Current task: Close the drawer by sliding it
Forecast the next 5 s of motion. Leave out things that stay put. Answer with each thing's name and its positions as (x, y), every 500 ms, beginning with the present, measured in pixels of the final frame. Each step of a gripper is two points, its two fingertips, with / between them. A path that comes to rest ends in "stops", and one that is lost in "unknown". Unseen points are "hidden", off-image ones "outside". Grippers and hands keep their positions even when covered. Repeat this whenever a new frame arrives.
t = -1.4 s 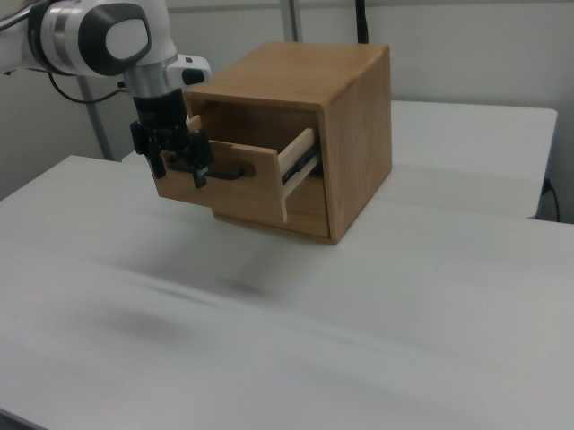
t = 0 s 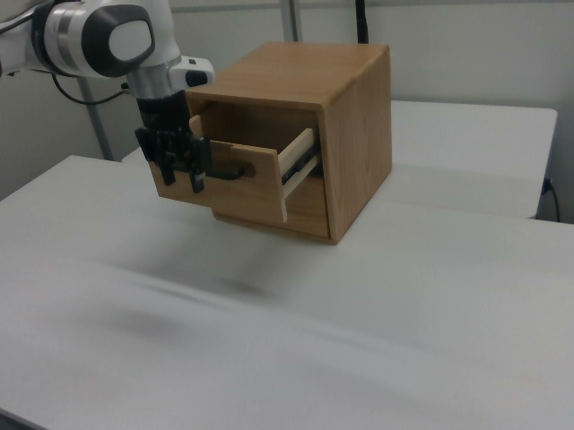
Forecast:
wooden drawer with black handle: (240, 162) (240, 162) (240, 162) (250, 153) (261, 141) (268, 135) (270, 133) stops
gripper: (200, 190)/(173, 184) (189, 194)/(188, 194) (200, 198)/(199, 197) (204, 188)/(202, 187) (227, 162)/(226, 161) (250, 147)/(249, 146) (250, 148)/(249, 147) (226, 174)/(225, 173) (201, 177)/(199, 176) (195, 176)/(186, 174) (213, 176)/(181, 169)

